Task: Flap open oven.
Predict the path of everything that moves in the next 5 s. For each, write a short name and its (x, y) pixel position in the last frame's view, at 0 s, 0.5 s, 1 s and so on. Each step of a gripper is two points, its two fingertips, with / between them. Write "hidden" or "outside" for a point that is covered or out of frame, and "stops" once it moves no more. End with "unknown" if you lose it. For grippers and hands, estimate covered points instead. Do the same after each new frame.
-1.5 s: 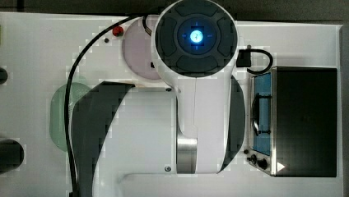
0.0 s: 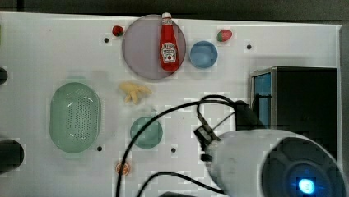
blue oven door with black handle: (262, 114) (262, 114) (262, 114) (262, 114) (262, 114) (262, 114) (262, 114) (252, 113) (235, 112) (231, 112) (231, 112)
gripper: (216, 158)/(208, 147) (267, 151)/(255, 144) (293, 131)/(281, 127) (281, 120)/(271, 119) (273, 117)/(264, 117) (273, 118)/(264, 117) (265, 116)/(256, 116) (245, 113)/(237, 114) (217, 115)/(210, 116) (212, 112)/(206, 112) (201, 102)/(194, 99)

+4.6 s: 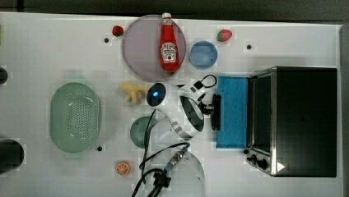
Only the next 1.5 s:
gripper: (211, 111)/(205, 111) (197, 95)/(190, 91) (203, 99)/(194, 91) (214, 109)/(204, 99)

